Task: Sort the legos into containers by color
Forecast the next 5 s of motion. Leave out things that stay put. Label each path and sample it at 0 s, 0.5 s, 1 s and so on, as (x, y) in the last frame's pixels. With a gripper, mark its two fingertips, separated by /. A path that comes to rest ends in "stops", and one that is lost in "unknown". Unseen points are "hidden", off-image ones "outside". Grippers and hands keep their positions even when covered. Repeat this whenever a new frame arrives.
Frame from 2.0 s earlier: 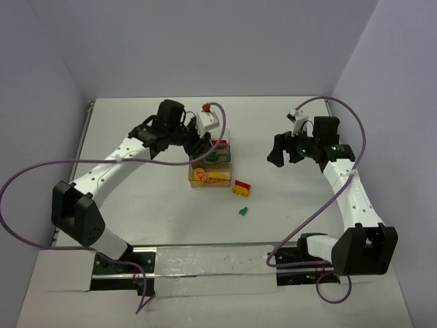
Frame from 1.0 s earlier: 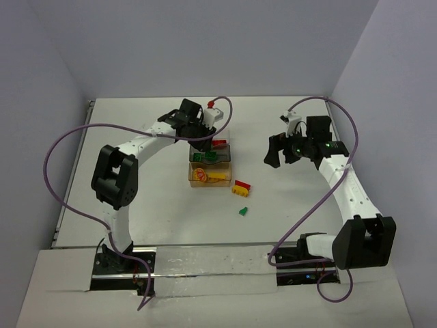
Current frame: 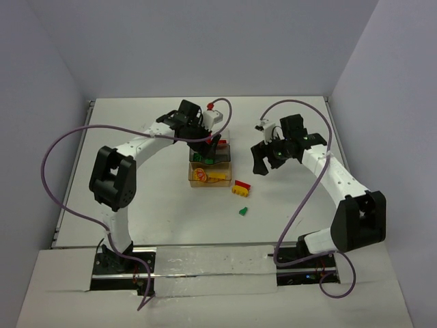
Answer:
red rounded lego brick: (242, 185) (242, 185) (242, 185) (242, 185) hidden (247, 148) hidden hidden hidden hidden hidden
yellow curved lego brick: (240, 191) (240, 191) (240, 191) (240, 191) (242, 185) (243, 152) (237, 152) (235, 150) hidden hidden (229, 153)
robot's left gripper: (201, 146)/(215, 157) (200, 133)/(213, 144) (194, 131)/(206, 140) (195, 133)/(206, 143) (194, 138)/(206, 146) (202, 132)/(213, 135) (217, 141)/(226, 140) (230, 150)/(235, 148) (231, 151)/(235, 149) stops
robot's right gripper: (253, 172)/(268, 161) (240, 186)/(252, 171) (237, 192)/(247, 178) (241, 194)/(248, 183) (246, 195)/(251, 185) (245, 159)/(254, 151) (238, 159)/(248, 151) (235, 155)/(245, 147) (234, 156)/(244, 148) stops

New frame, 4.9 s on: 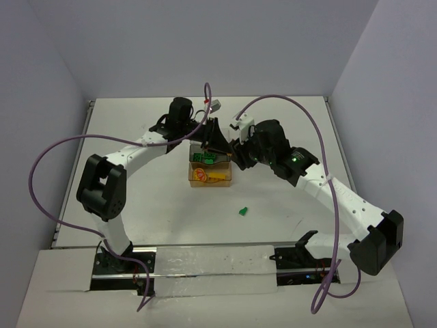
red rounded lego brick: hidden (222, 148) (218, 161) (224, 171) (224, 171) (230, 158) (227, 123) (223, 129) (222, 130) (220, 139) (220, 139)
yellow curved lego brick: (231, 153) (218, 154) (213, 167) (218, 176) (217, 175) (206, 171) (175, 154) (171, 142) (172, 141) (173, 140) (198, 150)
robot's left gripper: (232, 153)/(233, 151) (215, 154)/(217, 153) (210, 166)/(211, 169) (217, 172)/(217, 176) (218, 173)/(217, 177) (204, 168)/(204, 171) (171, 152)/(174, 155) (169, 140)/(172, 142) (169, 139)/(173, 141) (169, 138)/(173, 140) (192, 147)/(197, 149)
robot's right gripper: (231, 158)/(241, 149) (228, 170)/(242, 153) (226, 173)/(230, 160) (223, 172)/(224, 164) (221, 172)/(222, 167) (228, 158)/(230, 154) (224, 123)/(230, 120) (218, 130)/(225, 125) (218, 131)/(224, 127) (211, 139)/(226, 126) (232, 105)/(253, 94)

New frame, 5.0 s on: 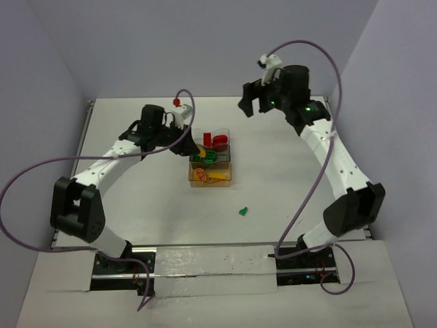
yellow curved lego brick: (200, 151) (212, 159) (215, 164) (219, 171) stops
robot's left gripper: (195, 148)/(200, 151) (212, 155)/(217, 158) (212, 160)/(218, 162) (213, 165)/(224, 168) (199, 140)/(218, 146) (180, 135)/(192, 141) (178, 136)/(189, 143) (174, 134)/(185, 140) (168, 132)/(180, 137) (161, 129)/(173, 133) (153, 125)/(165, 128)
robot's right gripper: (238, 105)/(259, 95) (260, 135)/(281, 127) (261, 137)/(282, 128) (260, 138)/(281, 130) (260, 155)/(277, 142) (248, 210)/(244, 194) (247, 213)/(240, 201) (247, 212)/(241, 203) (242, 213)/(240, 208) (215, 166)/(214, 163) (215, 153)/(216, 150)

